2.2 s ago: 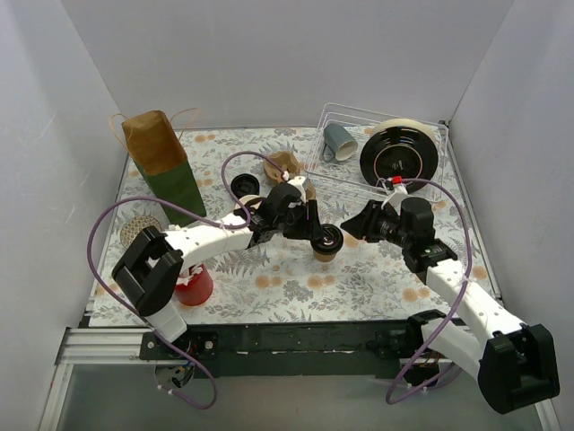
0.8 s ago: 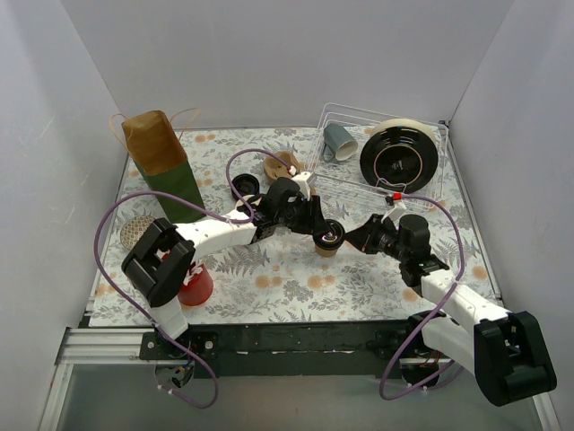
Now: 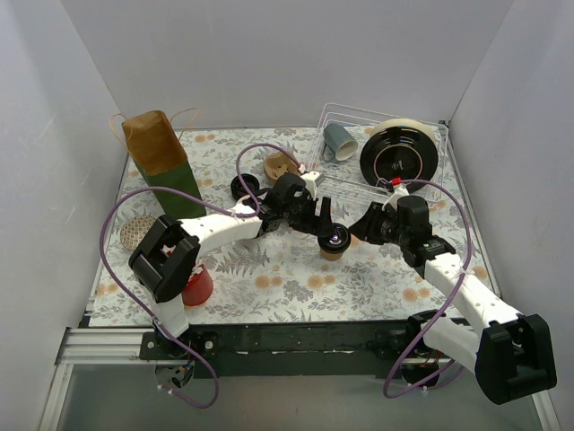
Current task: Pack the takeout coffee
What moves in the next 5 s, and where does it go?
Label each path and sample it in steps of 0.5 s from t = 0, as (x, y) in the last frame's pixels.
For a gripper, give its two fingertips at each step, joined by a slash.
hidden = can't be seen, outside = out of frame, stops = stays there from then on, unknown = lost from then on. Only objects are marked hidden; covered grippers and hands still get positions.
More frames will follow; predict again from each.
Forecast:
robot's left gripper: (314, 227)/(334, 233) (318, 228)/(335, 233) (320, 230)/(336, 234) (322, 230)/(336, 234) (314, 231)/(334, 234) (301, 228)/(329, 232) (303, 226)/(329, 230) (306, 224)/(328, 229) (309, 233)/(329, 237) (311, 234)/(330, 237) (317, 235)/(333, 241)
robot's right gripper: (349, 227)/(355, 228) (351, 232)/(355, 233) (353, 235)/(354, 235) (353, 236)/(354, 236) (352, 234)/(358, 234) (350, 221)/(356, 221) (342, 231)/(348, 230) (349, 232)/(355, 232) (346, 240)/(352, 240) (347, 239)/(352, 239) (350, 235)/(355, 235)

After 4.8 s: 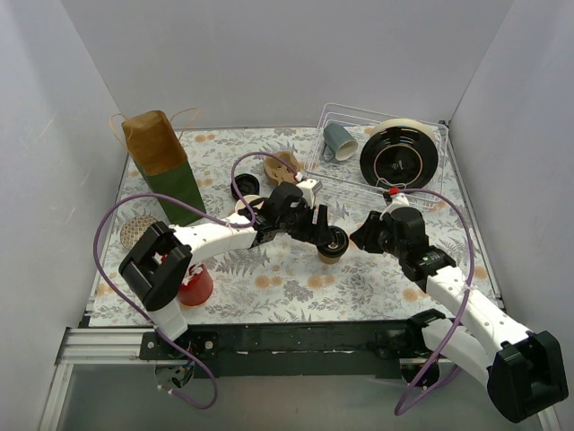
brown coffee cup with black lid: (331, 245) (334, 246) (335, 246) (336, 244) (334, 244) (326, 245) (324, 246) (323, 246) (323, 247) (321, 245) (318, 243)
robot's left gripper: (314, 234)/(331, 240) (320, 236)/(335, 241) (325, 237)/(336, 241) (326, 235)/(337, 239) (323, 236)/(333, 236) (305, 246)/(324, 240) (303, 248)/(323, 242) (302, 249)/(323, 242) (303, 249)/(323, 242) (304, 249)/(323, 243) (296, 240)/(320, 235)
robot's right gripper: (351, 235)/(356, 235) (350, 234)/(355, 234) (350, 236)/(353, 236) (352, 235)/(354, 235) (349, 232)/(352, 232) (336, 227)/(341, 226) (340, 225)/(356, 223) (337, 240)/(351, 241) (330, 243)/(343, 244) (327, 240)/(338, 241) (323, 232)/(332, 230)

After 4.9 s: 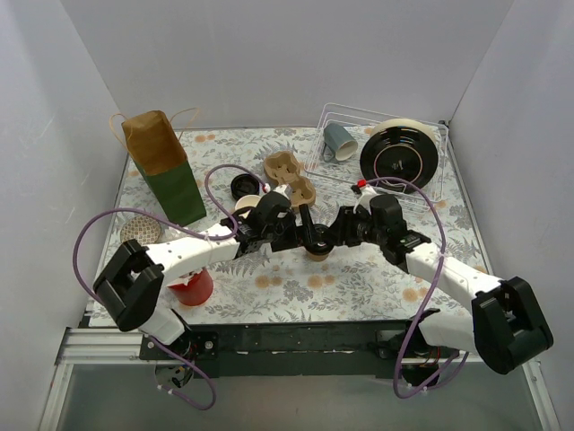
robot's left gripper: (296, 245)/(320, 239) (284, 234)/(299, 231) (289, 245)/(301, 243) (291, 244)/(301, 242) (291, 237)/(301, 235) (297, 234)/(305, 232) (303, 235)/(306, 233) (300, 236)/(306, 234) (275, 241)/(290, 238) (286, 241)/(299, 240) (288, 240)/(299, 238)
robot's right gripper: (323, 234)/(332, 233) (322, 228)/(329, 224) (321, 228)/(328, 224) (321, 228)/(327, 224) (321, 228)/(327, 224) (322, 228)/(328, 224) (323, 227)/(329, 223) (323, 226)/(329, 222) (316, 231)/(319, 226) (315, 237)/(317, 232) (316, 236)/(319, 231)

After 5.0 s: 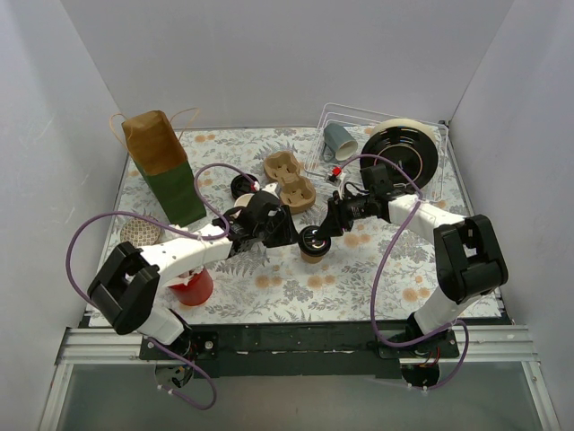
brown coffee cup with black lid: (314, 245) (316, 242) (316, 242) (318, 241) (323, 237) (326, 233) (328, 232) (330, 230) (340, 216) stops
robot's left gripper: (289, 240)/(299, 239) (291, 240)/(301, 237) (286, 237)/(302, 234) (287, 235)/(304, 233) (291, 232)/(309, 230) (294, 228)/(312, 227) (293, 227)/(316, 226) (297, 220)/(324, 220) (292, 230)/(317, 230) (289, 219)/(315, 221) (288, 223)/(314, 227)
robot's right gripper: (316, 236)/(319, 231) (318, 235)/(321, 231) (319, 234)/(324, 230) (322, 232)/(335, 229) (327, 229)/(342, 227) (331, 225)/(344, 224) (342, 215)/(352, 215) (346, 215)/(354, 215) (342, 217)/(356, 217) (346, 201)/(361, 192) (338, 204)/(348, 192)

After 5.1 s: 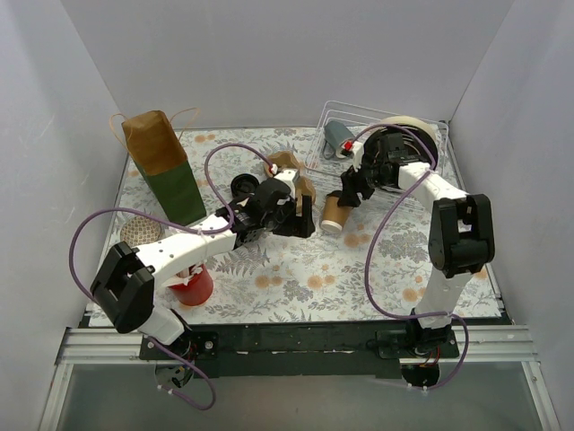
brown coffee cup with black lid: (337, 212) (330, 206) (326, 207) (323, 229) (324, 237) (324, 245) (323, 252) stops
robot's left gripper: (289, 224)/(314, 228) (287, 223)/(312, 227) (279, 220)/(306, 220) (289, 211)/(313, 208) (296, 222)/(319, 220) (300, 229)/(321, 228) (300, 241)/(317, 240) (300, 244)/(317, 242) (292, 233)/(310, 232) (290, 248)/(306, 247) (293, 250)/(307, 249)
robot's right gripper: (338, 203)/(347, 192) (342, 201)/(345, 196) (340, 206)/(344, 201) (337, 235)/(340, 227) (339, 238)/(339, 231) (335, 251)/(334, 244) (336, 259)/(333, 248) (333, 266)/(333, 247) (319, 231)/(334, 219) (328, 241)/(346, 230) (322, 246)/(337, 236)

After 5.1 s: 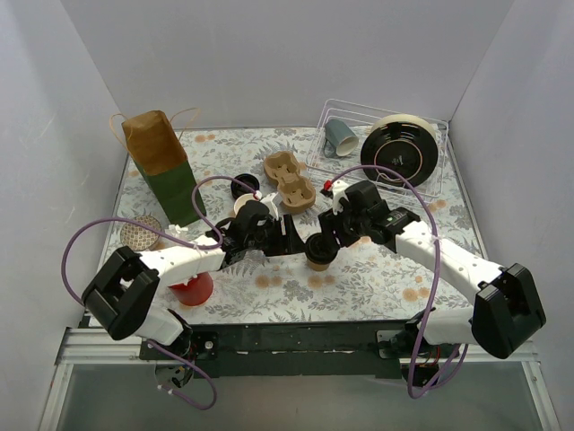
brown coffee cup with black lid: (320, 251) (320, 247) (319, 244) (316, 243) (319, 244) (319, 244) (319, 244) (318, 243) (319, 245) (338, 239) (347, 246)
robot's left gripper: (293, 250)/(307, 249) (298, 247)/(306, 246) (299, 247)/(305, 244) (280, 244)/(295, 239) (285, 236)/(299, 232) (292, 241)/(305, 240) (295, 243)/(306, 241) (288, 242)/(303, 240) (283, 231)/(304, 228) (269, 219)/(293, 218) (258, 222)/(283, 223)
robot's right gripper: (321, 244)/(335, 235) (323, 238)/(332, 232) (322, 235)/(330, 230) (319, 232)/(327, 227) (322, 233)/(329, 227) (320, 234)/(326, 227) (321, 234)/(326, 227) (320, 234)/(325, 227) (320, 233)/(327, 226) (358, 230)/(366, 228) (369, 238)/(381, 236)

